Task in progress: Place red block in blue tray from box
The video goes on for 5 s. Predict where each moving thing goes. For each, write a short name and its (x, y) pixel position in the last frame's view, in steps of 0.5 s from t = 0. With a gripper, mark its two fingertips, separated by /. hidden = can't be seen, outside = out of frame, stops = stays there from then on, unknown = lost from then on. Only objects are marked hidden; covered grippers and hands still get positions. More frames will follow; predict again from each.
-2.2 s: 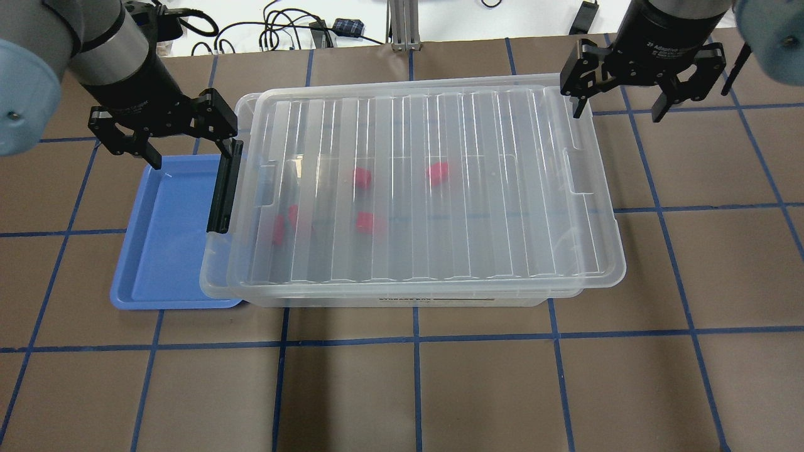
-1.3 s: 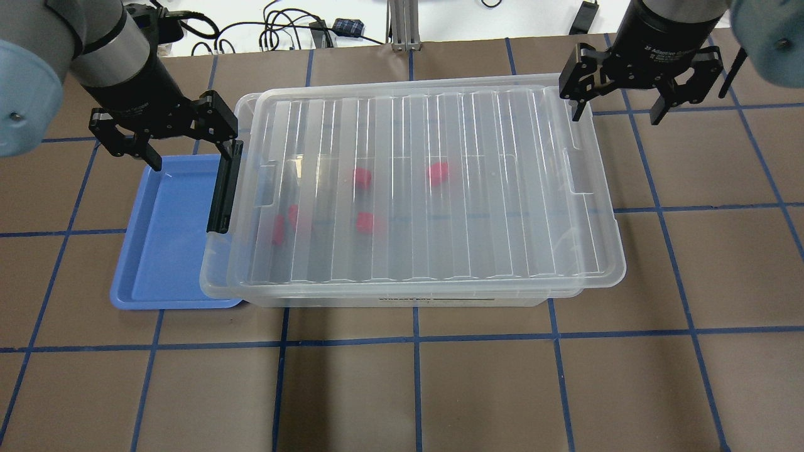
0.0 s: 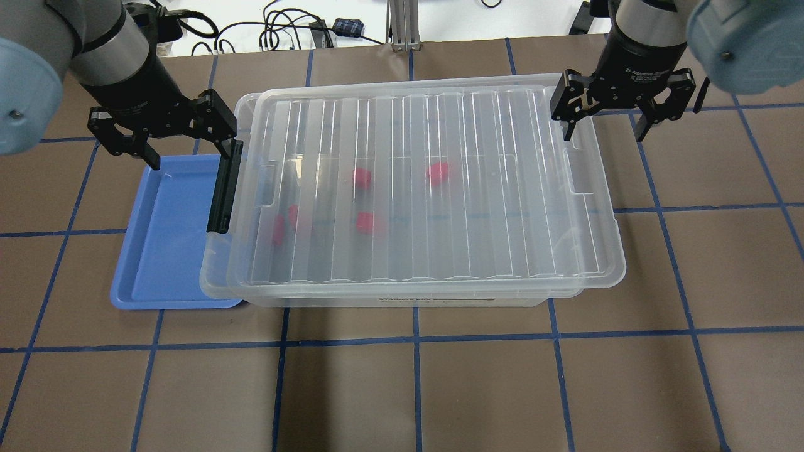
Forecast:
clear plastic lid: (425, 182) (425, 182) (425, 182) (426, 182) (428, 182) (438, 181) (459, 181) (481, 180) (502, 179) (522, 178) (545, 180)
robot's left gripper: (162, 165)/(226, 154) (162, 165)/(226, 154) (165, 166)/(228, 156) (167, 168)/(230, 158) (168, 167)/(231, 157) (169, 165)/(232, 155) (170, 165)/(232, 156) (172, 166)/(234, 156) (170, 166)/(233, 156) (166, 163)/(228, 152) (205, 165)/(264, 156)
robot's right gripper: (569, 134)/(634, 135) (564, 149)/(624, 148) (581, 166)/(637, 166) (583, 173)/(638, 173) (592, 172)/(647, 171) (604, 171)/(659, 169) (627, 170)/(682, 167) (658, 170)/(713, 166) (683, 166)/(739, 162) (704, 166)/(761, 162) (722, 169)/(779, 165)

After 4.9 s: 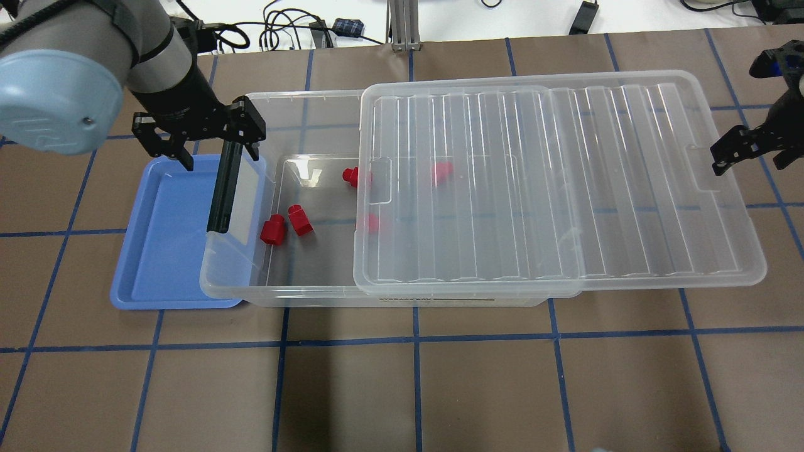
clear plastic lid: (543, 180) (551, 179) (557, 178) (561, 179) stops
red block: (299, 220) (299, 220) (299, 220) (299, 220) (299, 220) (299, 220) (299, 220) (299, 220) (299, 219) (298, 211) (276, 181)
robot's left gripper: (194, 166)/(253, 156) (232, 172)/(285, 163) (261, 198)/(297, 190) (271, 216)/(304, 209) (278, 220)/(309, 213) (283, 225)/(313, 218) (287, 227)/(315, 220) (289, 230)/(317, 223) (292, 233)/(317, 227) (298, 221)/(310, 218) (289, 192)/(302, 189)
robot's right gripper: (718, 169)/(775, 164) (729, 170)/(786, 165) (732, 168)/(790, 162) (739, 170)/(797, 165) (747, 164)/outside (785, 122)/outside (754, 84)/outside (619, 80)/(693, 82) (573, 82)/(646, 87) stops

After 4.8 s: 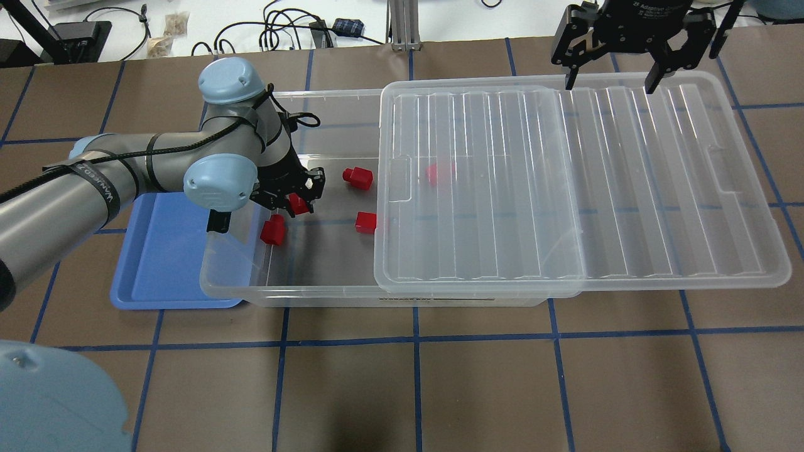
red block: (297, 202) (254, 159) (192, 131) (142, 165) (154, 186) (169, 202) (178, 215) (185, 229) stops
robot's left gripper: (296, 207)/(308, 203) (273, 170)/(288, 166) (191, 142)/(208, 138) (135, 180)/(150, 177) (150, 203)/(163, 201) (165, 212)/(177, 211) (174, 226)/(186, 224) (173, 234)/(187, 233) (149, 218)/(190, 214) (110, 162)/(160, 159) (110, 132)/(169, 131)

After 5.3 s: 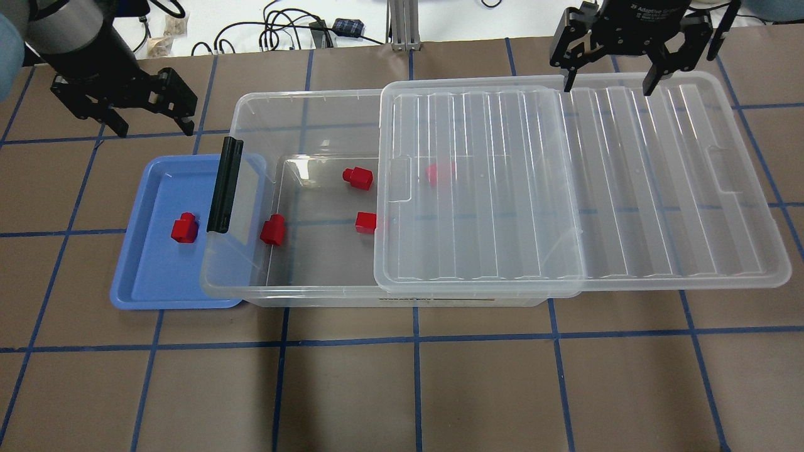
clear plastic lid: (565, 180) (565, 180) (565, 180) (565, 180) (565, 180) (565, 180) (565, 180) (565, 180) (560, 179) (542, 178) (522, 179)
robot's left gripper: (130, 133)/(191, 131) (175, 146)/(236, 147) (178, 150)/(239, 151) (175, 150)/(237, 151) (178, 154)/(239, 154) (175, 156)/(236, 157) stops
robot's right gripper: (570, 86)/(642, 90) (570, 87)/(642, 91) (570, 87)/(642, 91) (586, 84)/(658, 85) (715, 91)/(787, 91) (785, 140)/outside (774, 185)/outside (767, 190)/outside (757, 188)/outside (736, 183)/(792, 180) (718, 179)/(774, 176)

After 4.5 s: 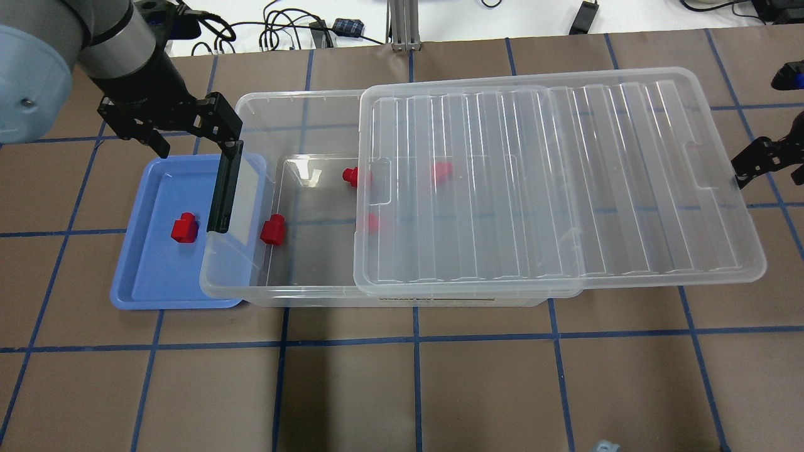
clear plastic lid: (543, 178) (522, 179) (502, 179) (481, 180) (458, 181) (434, 182) (423, 182) stops
robot's right gripper: (737, 184)/(793, 180) (719, 179)/(775, 176) (696, 175)/(753, 173) (667, 171)/(724, 170) (633, 169)/(689, 169) (610, 169)/(665, 171) (604, 168)/(659, 170) (600, 169)/(656, 170) (605, 155)/(662, 156) (622, 121)/(687, 122) (574, 110)/(645, 115)

